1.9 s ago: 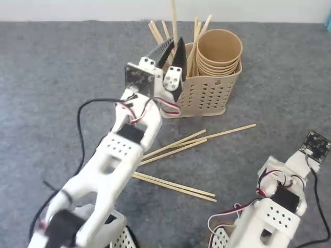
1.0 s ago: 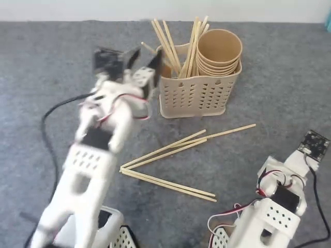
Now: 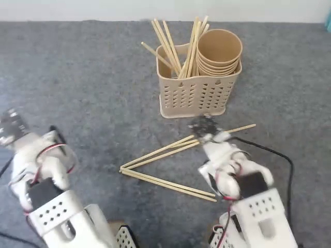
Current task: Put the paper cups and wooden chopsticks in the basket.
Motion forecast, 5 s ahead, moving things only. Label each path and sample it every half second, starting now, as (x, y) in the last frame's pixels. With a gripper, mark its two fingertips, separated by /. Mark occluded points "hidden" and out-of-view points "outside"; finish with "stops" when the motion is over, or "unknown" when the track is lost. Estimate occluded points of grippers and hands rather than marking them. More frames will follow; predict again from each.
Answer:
wooden chopstick: (163, 149) (163, 149) (163, 149) (162, 147) (162, 150) (193, 133) (236, 127) (279, 136) (291, 140) (295, 138) (292, 132)
wooden chopstick: (213, 136) (213, 136) (213, 136) (212, 135) (215, 143) stops
left gripper: (34, 134)/(52, 126) (17, 133)/(33, 124) (0, 132)/(13, 121) (0, 133)/(5, 121) (0, 137)/(10, 127) (38, 126)/(52, 120) (97, 132)/(111, 135) (155, 152)/(164, 166) (161, 154)/(169, 169) (162, 157)/(166, 164) (164, 158)/(166, 162)
right gripper: (206, 166)/(220, 159) (176, 164)/(188, 153) (146, 161)/(156, 148) (146, 157)/(153, 146) (148, 151)/(151, 147) (184, 124)/(189, 121) (232, 112)/(239, 112) (281, 123)/(288, 127) (294, 129)/(300, 133) (298, 128)/(303, 132) (295, 123)/(300, 127)

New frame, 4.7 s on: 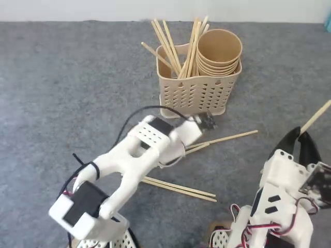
wooden chopstick: (297, 136) (289, 129) (283, 124) (281, 126) (272, 114) (244, 94) (211, 56) (196, 44) (191, 52) stops
wooden chopstick: (167, 160) (167, 160) (166, 161) (165, 166) (149, 114) (104, 70) (49, 58) (34, 62) (56, 55) (128, 21) (169, 34)
wooden chopstick: (168, 183) (168, 184) (168, 184) (168, 186) (166, 189) stops
wooden chopstick: (169, 188) (169, 188) (169, 188) (170, 190) (170, 193) stops
left gripper: (162, 159)/(165, 163) (165, 158)/(167, 162) (167, 158)/(169, 162) (169, 162)/(172, 166) (149, 108)/(154, 109) (100, 66)/(106, 64) (38, 55)/(44, 52) (16, 59)/(23, 54) (34, 48)/(40, 44) (110, 2)/(117, 2) (164, 16)/(169, 16)
right gripper: (299, 127)/(305, 131) (292, 120)/(297, 124) (285, 115)/(291, 119) (284, 116)/(290, 121) (274, 106)/(281, 110) (241, 90)/(250, 92) (206, 51)/(216, 50) (194, 29)/(209, 26) (200, 44)/(219, 38) (232, 111)/(247, 108) (247, 136)/(261, 135)

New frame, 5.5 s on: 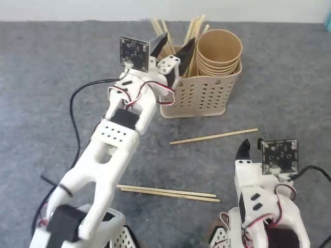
left gripper: (168, 33)/(195, 38) (160, 88)/(182, 97) (182, 126)/(199, 140) (209, 134)/(222, 150) (217, 131)/(228, 147) (219, 130)/(227, 145) (218, 131)/(226, 143) (219, 133)/(224, 142) (219, 135)/(222, 140) (222, 135)/(224, 139) (224, 134)/(226, 138)
right gripper: (247, 139)/(260, 138) (256, 146)/(270, 148) (274, 155)/(284, 159) (283, 160)/(291, 163) stops

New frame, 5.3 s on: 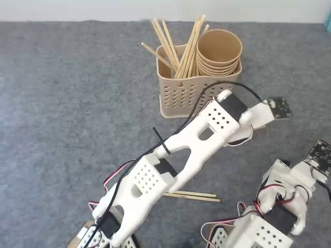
wooden chopstick: (219, 137) (205, 143) (196, 92) (187, 41) (181, 33) (184, 47) (189, 58) stops
left gripper: (226, 133)/(228, 137) (215, 137)/(217, 141) (199, 90)/(203, 93) (184, 43)/(189, 45) (178, 25)/(183, 26) (169, 28)/(186, 33) (116, 60)/(144, 61) (65, 94)/(91, 89) (37, 121)/(59, 114) (29, 127)/(48, 117) (29, 130)/(46, 119)
right gripper: (283, 160)/(291, 163) (283, 160)/(291, 163) (277, 160)/(287, 164) (271, 159)/(282, 164) (271, 159)/(282, 164) (270, 159)/(282, 164) (258, 159)/(271, 162) (223, 165)/(235, 162) (177, 174)/(187, 164) (157, 191)/(164, 179) (155, 196)/(160, 184)

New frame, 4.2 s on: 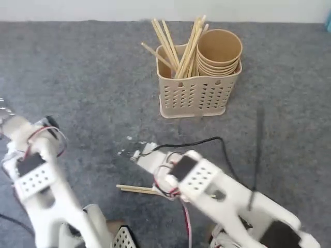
wooden chopstick: (166, 191) (166, 191) (166, 191) (169, 188) (175, 161) (175, 134) (167, 73) (185, 27) (182, 40) (179, 51) (179, 51)
wooden chopstick: (170, 195) (170, 195) (170, 194) (172, 192) (176, 165) (177, 138) (168, 78) (186, 32) (187, 49) (189, 65) (189, 64)
left gripper: (30, 125)/(49, 116) (29, 128)/(47, 118) (28, 130)/(46, 120) (28, 130)/(46, 120) (37, 126)/(55, 117) (67, 122)/(86, 117) (81, 123)/(100, 120) (96, 123)/(111, 123) (94, 121)/(103, 121) (93, 119)/(97, 119) (96, 119)/(100, 119)
right gripper: (159, 188)/(167, 176) (156, 193)/(162, 181) (156, 194)/(158, 188) (157, 188)/(159, 183) (164, 156)/(168, 152) (165, 127)/(171, 124) (161, 65)/(169, 64) (181, 11)/(190, 10) (183, 18)/(196, 16) (188, 27)/(201, 25) (221, 79)/(229, 78)

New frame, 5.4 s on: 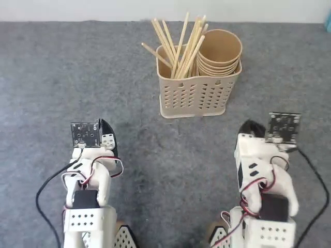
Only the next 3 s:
left gripper: (98, 119)/(102, 119) (108, 131)/(113, 132) (119, 143)/(123, 144) (121, 150)/(126, 152) (119, 154)/(123, 155) (118, 153)/(122, 155) (117, 160)/(122, 161)
right gripper: (247, 120)/(251, 120) (244, 143)/(248, 143) (241, 166)/(245, 166) (239, 176)/(244, 176) (238, 175)/(242, 175) (235, 170)/(240, 170) (235, 170)/(240, 170)

